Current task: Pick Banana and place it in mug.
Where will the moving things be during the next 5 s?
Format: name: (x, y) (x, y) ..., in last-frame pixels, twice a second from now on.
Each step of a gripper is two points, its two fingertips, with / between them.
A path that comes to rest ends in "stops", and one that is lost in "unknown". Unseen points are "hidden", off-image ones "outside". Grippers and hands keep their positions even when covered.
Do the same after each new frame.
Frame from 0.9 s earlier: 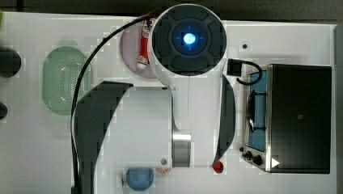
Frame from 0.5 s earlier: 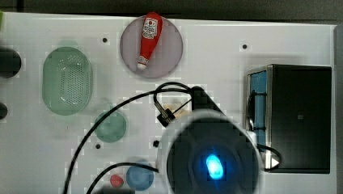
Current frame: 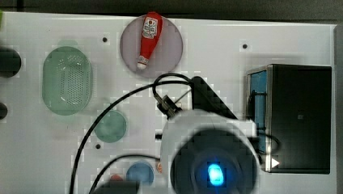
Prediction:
gripper: (197, 139)/(172, 110) (188, 139)/(169, 121) (192, 127)/(171, 116) (196, 118)/(174, 112) (191, 127)/(173, 122) (189, 117)/(179, 115) (190, 123)/(181, 120) (195, 122)/(182, 119) (172, 126)/(159, 122) (117, 139)/(106, 134) (87, 140)/(76, 135)

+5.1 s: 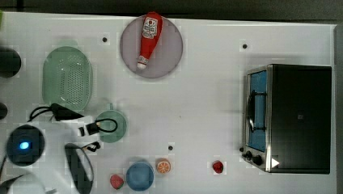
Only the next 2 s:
gripper: (90, 138)/(80, 133) (113, 138)/(95, 128) (114, 129)/(92, 113) (126, 127)/(102, 106) (183, 117)/(160, 87)

